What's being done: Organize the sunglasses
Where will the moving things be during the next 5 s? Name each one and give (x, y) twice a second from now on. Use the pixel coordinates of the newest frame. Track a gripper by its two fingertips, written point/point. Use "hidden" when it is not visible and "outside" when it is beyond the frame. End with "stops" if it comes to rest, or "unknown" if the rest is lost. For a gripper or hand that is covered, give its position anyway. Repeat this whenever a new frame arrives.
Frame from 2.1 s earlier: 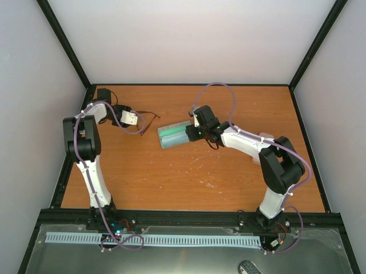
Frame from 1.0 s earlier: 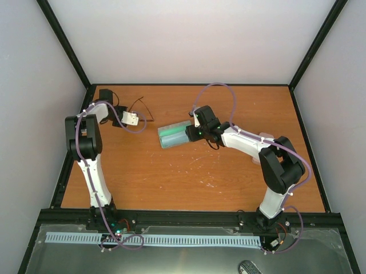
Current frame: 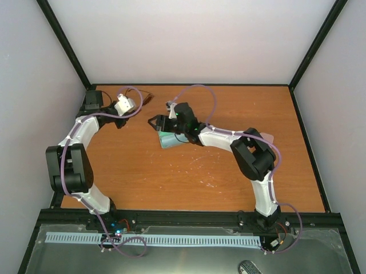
brown sunglasses: (141, 99) (150, 104) (149, 103) (148, 103) (165, 109) (168, 119) (169, 125) (174, 120) (186, 112) (181, 106) (177, 122)
robot's left gripper: (135, 112)/(136, 113) (143, 118)/(144, 118) (144, 115)/(144, 115) (143, 111)/(148, 118) (147, 106)/(155, 125) (155, 98)/(156, 104) (169, 111)/(169, 117) (176, 121)/(176, 125) (161, 111)/(161, 111) (164, 132)/(164, 133) (175, 126)/(175, 127)
robot's right gripper: (149, 121)/(159, 122) (143, 112)/(154, 115) (144, 109)/(154, 112) (147, 108)/(148, 108) (165, 111)/(165, 111) (176, 118)/(176, 118) (170, 125)/(170, 125) (174, 125)/(174, 124) (189, 114)/(189, 114) (183, 106)/(183, 106) (176, 125)/(176, 125)

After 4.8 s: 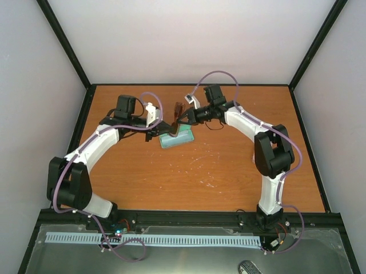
brown sunglasses: (177, 119) (177, 129) (186, 124) (188, 122) (189, 128) (186, 133) (182, 134) (180, 136) (180, 137) (183, 140) (184, 140)
robot's left gripper: (173, 129)/(173, 130) (177, 116)/(177, 116) (157, 111)/(157, 111) (157, 121)/(157, 122) (162, 128)/(162, 128) (167, 132)/(167, 132) (167, 134)/(167, 134) (167, 134)/(167, 134) (167, 134)/(167, 134) (168, 133)/(168, 133) (170, 132)/(170, 132)
robot's right gripper: (177, 121)/(177, 121) (178, 131)/(178, 131) (186, 127)/(186, 127) (187, 124)/(187, 124) (189, 131)/(189, 132) (185, 135)/(185, 136) (179, 133)/(180, 134) (181, 140)/(182, 141) (178, 138)/(182, 141) (181, 137)/(188, 140) (186, 136)/(190, 137)

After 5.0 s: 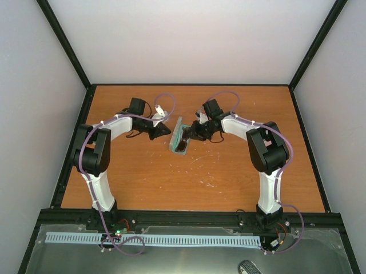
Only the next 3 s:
robot's left gripper: (170, 132)/(170, 133) (173, 132)/(173, 133) (174, 132)/(175, 133) (175, 133)/(176, 133) (180, 134)/(180, 135) (186, 139)/(186, 139) (172, 120)/(180, 135)
robot's right gripper: (187, 136)/(190, 137) (185, 137)/(188, 139) (188, 137)/(192, 139) (195, 140)/(196, 140) (194, 140)/(195, 140) (193, 140)/(193, 140) (201, 124)/(212, 126)

